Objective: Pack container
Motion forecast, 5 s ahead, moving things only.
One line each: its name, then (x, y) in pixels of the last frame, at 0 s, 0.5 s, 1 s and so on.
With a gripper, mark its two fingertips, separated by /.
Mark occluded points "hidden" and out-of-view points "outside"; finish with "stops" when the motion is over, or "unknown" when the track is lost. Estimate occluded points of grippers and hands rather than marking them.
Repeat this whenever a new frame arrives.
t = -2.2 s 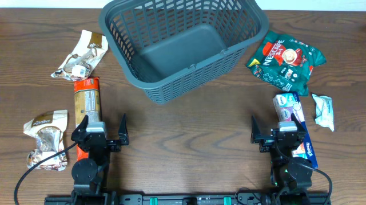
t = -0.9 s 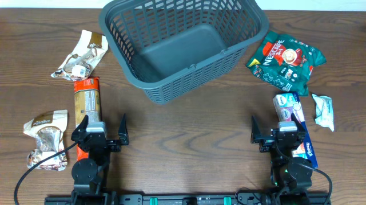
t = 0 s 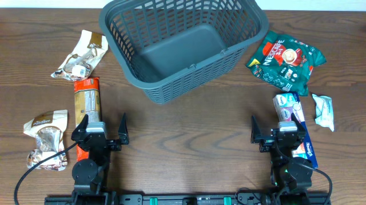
grey plastic basket: (182, 44) (182, 44) (182, 44) (182, 44) (182, 44) (182, 44) (182, 44) (182, 44) (182, 44) (187, 44) (194, 43)
robot's left gripper: (88, 115)/(119, 114) (84, 110)/(116, 108) (63, 71)/(102, 65) (82, 85)/(123, 85) (119, 84)/(146, 90) (145, 85)/(151, 86) (159, 91)/(159, 91) (160, 94)/(160, 94) (163, 95)/(163, 95) (162, 94)/(163, 94) (154, 85)/(155, 86)
robot's right gripper: (255, 118)/(287, 115) (256, 111)/(285, 110) (257, 70)/(291, 70) (268, 28)/(275, 27) (264, 20)/(264, 20) (256, 25)/(256, 25) (251, 31)/(251, 31) (250, 32)/(250, 32) (249, 34)/(249, 34) (242, 40)/(242, 40) (243, 49)/(243, 49)

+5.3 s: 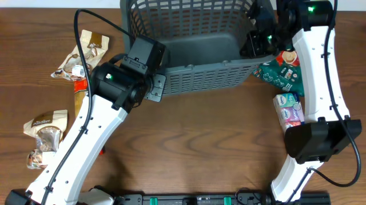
grey plastic basket: (198, 43) (199, 43) (201, 43) (202, 43) (201, 43) (201, 43) (201, 43) (201, 43) (201, 43) (201, 43) (189, 42)
robot's left gripper: (148, 81)/(149, 81) (149, 78)/(149, 78) (141, 77)/(154, 80) (122, 77)/(153, 85) (86, 85)/(128, 88) (48, 91)/(90, 78) (46, 89)/(85, 77) stops
robot's right gripper: (241, 53)/(241, 53) (235, 59)/(235, 59) (232, 52)/(236, 50) (233, 18)/(249, 12) (322, 1)/(325, 2) (304, 28)/(309, 29) (288, 27)/(293, 28) (275, 28)/(280, 28) (268, 30)/(272, 30) (264, 32)/(269, 32) (253, 32)/(258, 31)

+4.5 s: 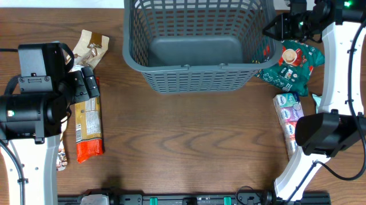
grey plastic basket: (201, 43) (189, 42) stops
green Nescafe bag: (285, 62) (285, 62) (285, 62) (285, 62) (285, 62) (285, 62) (285, 62) (285, 62) (283, 61) (282, 60) (306, 37)
robot's right gripper: (264, 32)/(269, 32) (253, 32)/(258, 31) (250, 28)/(259, 28) (257, 28)/(269, 28) (263, 22)/(279, 22) (334, 30)/(365, 47) (311, 45)/(336, 60) (293, 59)/(313, 72) (289, 62)/(296, 67) (290, 64)/(290, 64) (318, 35)/(319, 36)

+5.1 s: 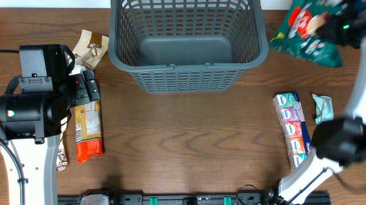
green Nescafe bag: (311, 32) (290, 4) (191, 21) (190, 40) (197, 48) stops
Kleenex tissue multipack: (295, 132) (295, 132) (295, 132) (295, 132) (295, 132) (295, 132) (295, 132) (295, 132) (295, 132) (295, 126) (296, 108)
robot's right gripper: (327, 28)/(328, 28) outside (203, 8)/(203, 7) (198, 42)/(199, 41) (193, 49)/(203, 35) (267, 33)/(298, 25) (293, 94)/(328, 99) (283, 121)/(315, 124) (278, 125)/(306, 124) (278, 125)/(297, 124) (283, 110)/(287, 110)

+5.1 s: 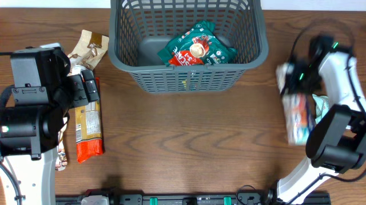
Kleenex tissue multipack: (296, 104) (273, 43) (217, 25) (191, 45) (185, 50) (180, 54) (175, 59) stops
robot's right gripper: (288, 88)/(293, 88) (279, 6)/(286, 3) (192, 8)/(195, 1) (178, 50)/(180, 43) (181, 30)/(191, 10) (324, 23)/(365, 16) (347, 77)/outside (318, 104)/(348, 115) (306, 106)/(332, 113) (306, 103)/(332, 108) (308, 104)/(318, 107)

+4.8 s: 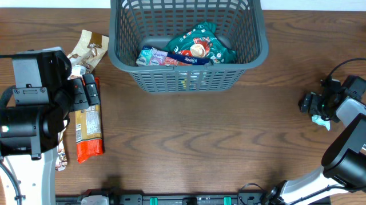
small mint-green packet: (320, 111) (315, 109) (318, 39) hidden (194, 24) (199, 48) (200, 53) stops
robot's left gripper: (48, 91)/(88, 83) (48, 91)/(88, 83) (48, 91)/(88, 83) (48, 91)/(88, 83) (48, 93)/(88, 85) (48, 93)/(88, 85) (48, 93)/(88, 85) (49, 94)/(88, 86) (49, 94)/(83, 85) (56, 91)/(86, 86) (72, 114)/(99, 113)
robot's right gripper: (302, 104)/(326, 109) (313, 104)/(313, 104) (314, 32)/(314, 32) outside (196, 34)/(196, 33) (190, 46)/(200, 30) outside (307, 38)/(339, 50) (288, 69)/(315, 80) (288, 66)/(315, 76) (288, 65)/(315, 74)

